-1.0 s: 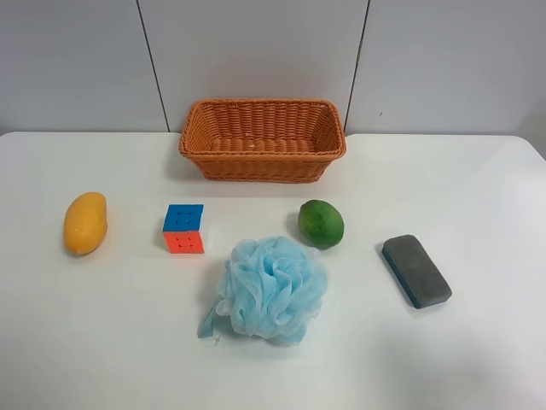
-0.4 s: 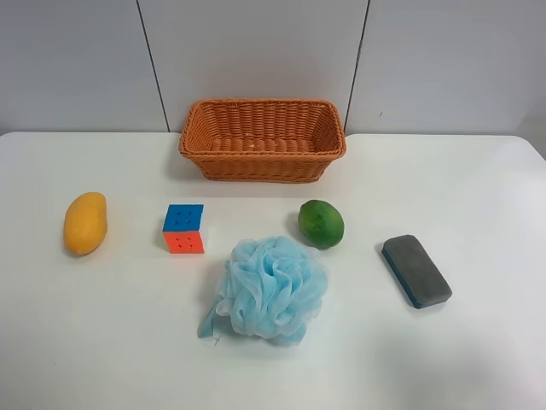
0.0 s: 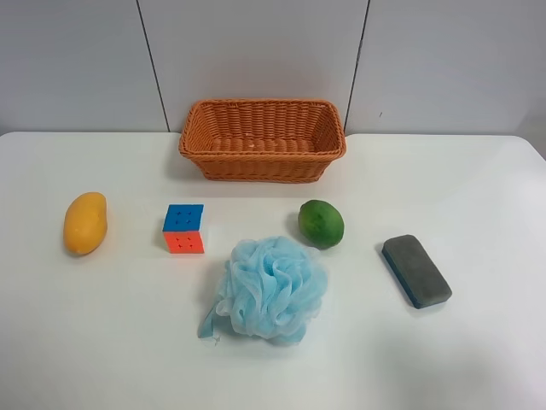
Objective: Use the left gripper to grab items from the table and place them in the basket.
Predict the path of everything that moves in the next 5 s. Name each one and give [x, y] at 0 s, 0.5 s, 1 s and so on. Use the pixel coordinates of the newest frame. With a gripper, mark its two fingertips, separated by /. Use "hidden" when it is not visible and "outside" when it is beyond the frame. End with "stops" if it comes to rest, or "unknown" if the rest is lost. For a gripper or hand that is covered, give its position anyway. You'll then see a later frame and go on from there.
puzzle cube: [184, 228] [184, 228] [184, 228] [184, 228] [184, 228] [184, 228] [183, 228] [177, 212] [179, 161] [213, 105] [239, 124]
black gripper: outside outside [0, 167]/[28, 161] [94, 185]/[165, 185] [139, 214]/[209, 209] [151, 233]/[216, 228] [158, 238]/[211, 237] [156, 218]/[202, 221] [156, 165]/[207, 169] [189, 106]/[239, 111] [216, 122]/[259, 129]

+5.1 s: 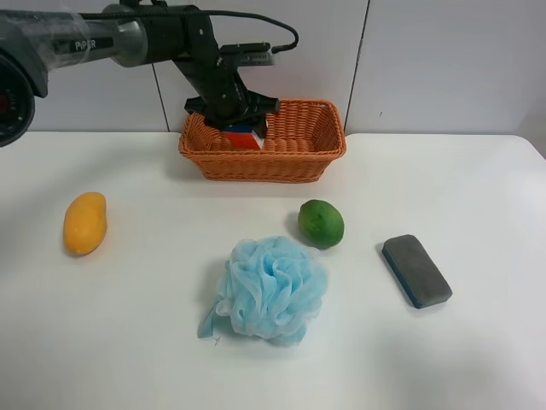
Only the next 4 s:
puzzle cube: [245, 133] [249, 138] [256, 138] stops
black gripper: [223, 131]/[263, 138] [225, 138]/[274, 142] [206, 119]/[260, 126] [145, 81]/[208, 98] [64, 57]/[140, 85] [0, 188]/[17, 186] outside outside outside

